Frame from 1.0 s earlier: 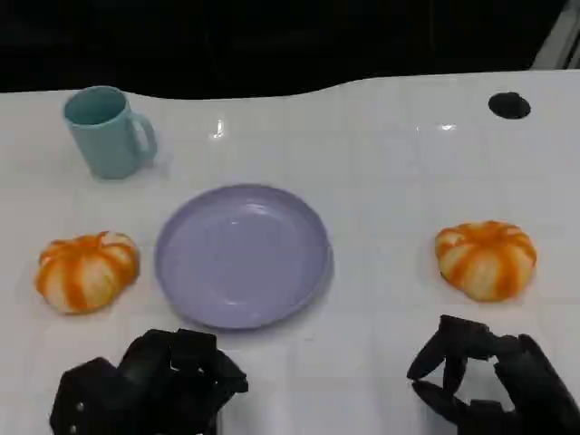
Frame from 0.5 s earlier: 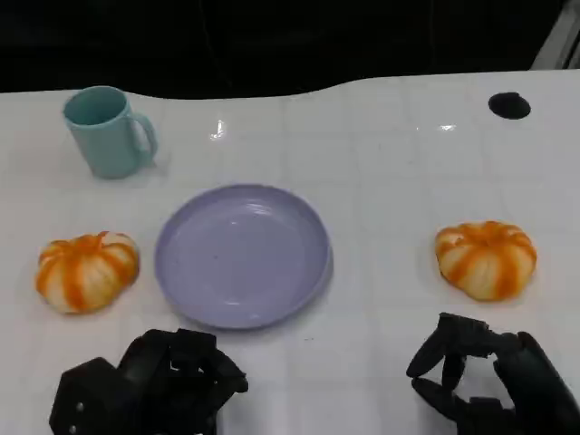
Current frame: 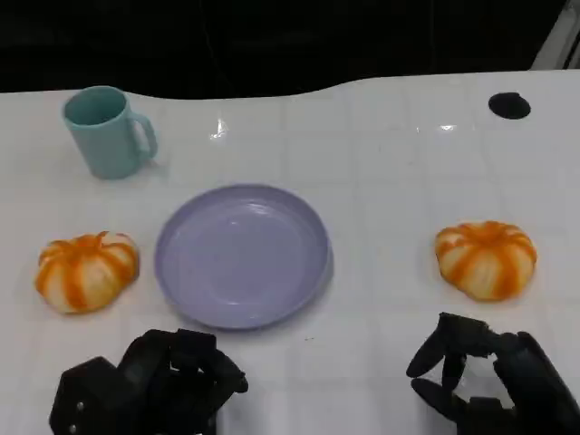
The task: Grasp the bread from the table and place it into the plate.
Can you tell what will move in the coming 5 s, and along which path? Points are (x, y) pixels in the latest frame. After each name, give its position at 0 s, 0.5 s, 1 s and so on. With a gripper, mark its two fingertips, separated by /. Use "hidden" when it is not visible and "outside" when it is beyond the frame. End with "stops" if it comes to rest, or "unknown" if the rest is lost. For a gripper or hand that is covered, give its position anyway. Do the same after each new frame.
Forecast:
orange striped bread bun: (486, 260) (486, 260) (486, 260) (486, 260) (486, 260) (486, 261) (485, 260) (482, 255) (483, 251) (470, 240) (447, 224)
right black robot gripper: (412, 382)/(409, 374) (415, 369)/(400, 352) (437, 337)/(415, 284) (469, 321)/(444, 232) (485, 308)/(450, 215) (488, 314)/(448, 227) (492, 307)/(452, 233) (488, 293)/(454, 232) (482, 284)/(454, 234) (468, 274)/(443, 230) (446, 263)/(423, 220)

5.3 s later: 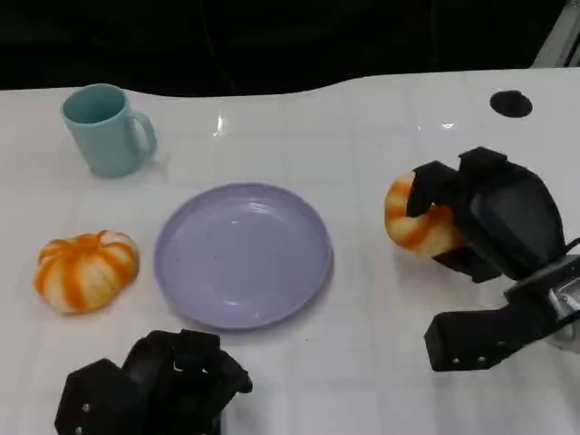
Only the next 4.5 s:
orange striped bread bun: (432, 215) (350, 206) (287, 212) (259, 217) (244, 245) (236, 262) stops
left black robot gripper: (222, 400)/(249, 389) (225, 400)/(252, 389) (227, 403)/(254, 392) (229, 405)/(256, 394) (231, 405)/(258, 394) stops
right black robot gripper: (432, 256)/(411, 214) (358, 253)/(332, 211) (298, 258)/(269, 216) (272, 260)/(238, 214) (268, 261)/(230, 201) (268, 262)/(226, 190) (291, 279)/(250, 201) (344, 290)/(309, 241) (396, 326)/(369, 307) (436, 360)/(417, 364)

